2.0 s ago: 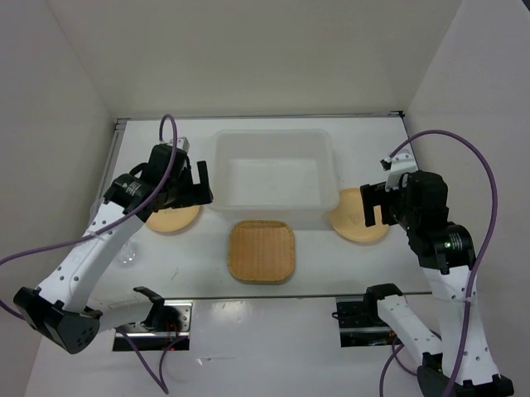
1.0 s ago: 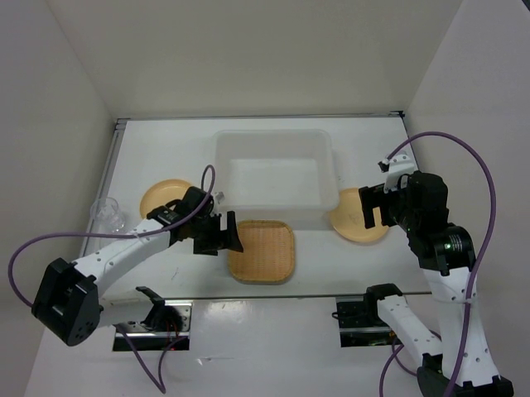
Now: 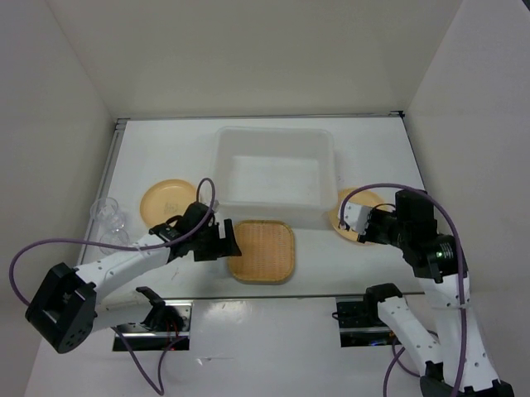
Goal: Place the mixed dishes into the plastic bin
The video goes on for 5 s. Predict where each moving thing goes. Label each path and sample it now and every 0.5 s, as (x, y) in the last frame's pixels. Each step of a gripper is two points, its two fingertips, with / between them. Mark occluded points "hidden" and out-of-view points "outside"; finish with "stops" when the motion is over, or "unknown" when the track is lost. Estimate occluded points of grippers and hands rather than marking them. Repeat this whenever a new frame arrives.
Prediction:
square woven tray: (261, 251) (261, 251) (261, 251) (264, 253) (267, 255) (270, 256) (275, 256) (280, 256) (286, 255) (292, 253) (299, 250)
robot's left gripper: (217, 257)/(240, 253) (218, 257)/(240, 253) (218, 255)/(239, 251) (230, 249)/(250, 245) (240, 248)/(255, 246) (239, 258)/(253, 256) (242, 262)/(257, 260) (251, 249)/(263, 246) (250, 250)/(262, 246) (237, 267)/(251, 262) (246, 261)/(260, 255)
robot's right gripper: (362, 219)/(362, 219) (326, 244)/(326, 244) (303, 249)/(303, 249) (305, 246)/(305, 246) (303, 246)/(303, 246) (301, 245)/(301, 245) (303, 243)/(303, 243) (300, 245)/(300, 245) (301, 244)/(301, 244) (317, 243)/(317, 243) (325, 243)/(325, 243)

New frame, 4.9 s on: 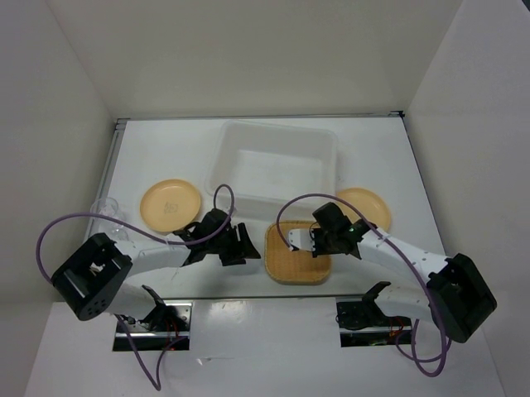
square woven tray: (298, 252) (305, 243) (302, 239) (304, 240) (305, 241) (305, 241) (305, 241) (305, 241) (305, 241) (306, 242) (296, 250)
robot's left gripper: (245, 261)/(259, 256) (244, 260)/(258, 255) (245, 253)/(260, 247) (270, 256)/(285, 250) (269, 249)/(283, 243) (279, 247)/(292, 240) (274, 253)/(287, 245) (273, 256)/(288, 248) (282, 251)/(291, 245) (287, 245)/(289, 244) (278, 250)/(279, 249)
robot's right gripper: (324, 243)/(324, 243) (325, 238)/(325, 238) (319, 228)/(319, 228) (320, 229)/(320, 229) (320, 229)/(320, 229) (318, 230)/(318, 230) (318, 230)/(318, 230) (318, 230)/(318, 230) (319, 230)/(319, 230) (322, 231)/(322, 231) (318, 236)/(318, 229)

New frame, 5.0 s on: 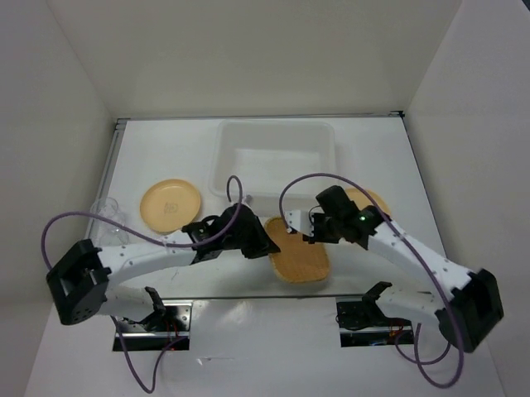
square woven tray: (296, 250) (295, 193) (289, 162) (292, 166) (295, 170) (298, 174) stops
robot's left gripper: (278, 250)/(279, 249) (256, 211)/(258, 210) (257, 158)/(258, 157) (275, 150)/(277, 149) (279, 166)/(280, 165) (277, 171)/(289, 167) (254, 149)/(277, 144) (218, 137)/(249, 133) (185, 171)/(216, 166) (187, 182)/(218, 177) (190, 187)/(221, 181)
robot's right gripper: (318, 236)/(318, 229) (339, 221)/(352, 202) (358, 215)/(389, 202) (361, 213)/(393, 203) (361, 213)/(393, 203) (361, 213)/(393, 203) (361, 211)/(391, 201) (376, 203)/(406, 194) (375, 215)/(400, 207) (369, 221)/(390, 215) (372, 216)/(390, 215)

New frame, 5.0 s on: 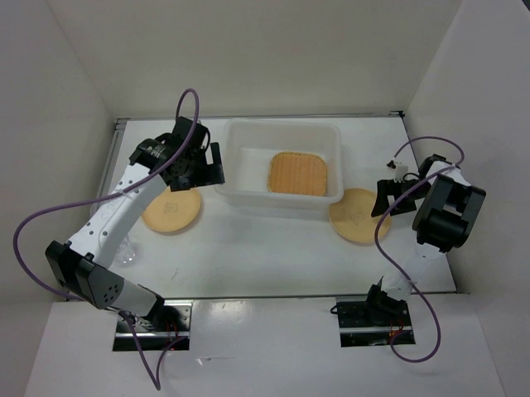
round tan plate: (359, 215) (359, 215) (350, 227) (367, 242) (376, 231) (364, 181) (311, 165) (294, 164) stops
robot's left gripper: (190, 187)/(221, 181) (191, 193)/(221, 187) (191, 194)/(221, 188) (190, 200)/(219, 193) (190, 197)/(220, 190) (193, 192)/(222, 187) (189, 196)/(219, 190) (177, 208)/(208, 198) (177, 215)/(206, 204) (162, 218)/(187, 202) (156, 222)/(173, 201)
robot's right gripper: (372, 216)/(390, 215) (375, 216)/(389, 215) (369, 223)/(369, 223) (385, 235)/(385, 235) (399, 224)/(399, 224) (396, 168)/(396, 168) (325, 149)/(325, 149) (315, 151)/(315, 151) (306, 152)/(307, 152) (309, 128)/(330, 116) (321, 143)/(340, 127)

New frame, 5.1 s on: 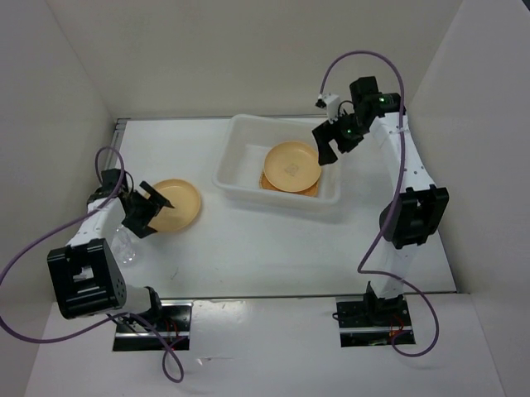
round tan plate: (171, 205) (171, 205) (172, 204) (176, 188) (173, 164) (230, 142) (279, 130) (298, 157) (297, 161) (293, 165) (293, 165)
robot's left gripper: (157, 229)/(172, 207) (158, 235)/(172, 213) (162, 231)/(171, 215) (168, 220)/(168, 220) (155, 191)/(155, 191) (184, 140)/(184, 140) (258, 144)/(258, 144) (271, 165)/(271, 165) (264, 163)/(278, 159) (247, 146)/(271, 139) (100, 163)/(124, 140)
robot's right gripper: (320, 163)/(338, 149) (332, 190)/(350, 182) (334, 218)/(352, 214) (333, 214)/(350, 209) (333, 214)/(350, 209) (332, 213)/(350, 209) (334, 213)/(351, 209) (336, 212)/(354, 208) stops

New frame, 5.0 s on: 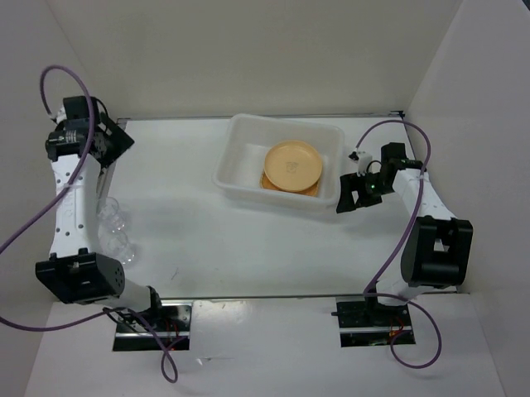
clear plastic cup: (108, 214) (108, 214) (109, 214) (111, 210) (112, 167) (177, 132) (233, 141) (247, 155) (248, 159) stops
robot's left gripper: (103, 170)/(127, 148) (96, 201)/(118, 181) (106, 213)/(128, 194) (122, 213)/(123, 211) (115, 160)/(115, 160) (212, 110)/(212, 110) (251, 138)/(251, 138) (256, 153)/(257, 153) (248, 150)/(261, 150) (196, 105)/(224, 93) (136, 219)/(157, 199)

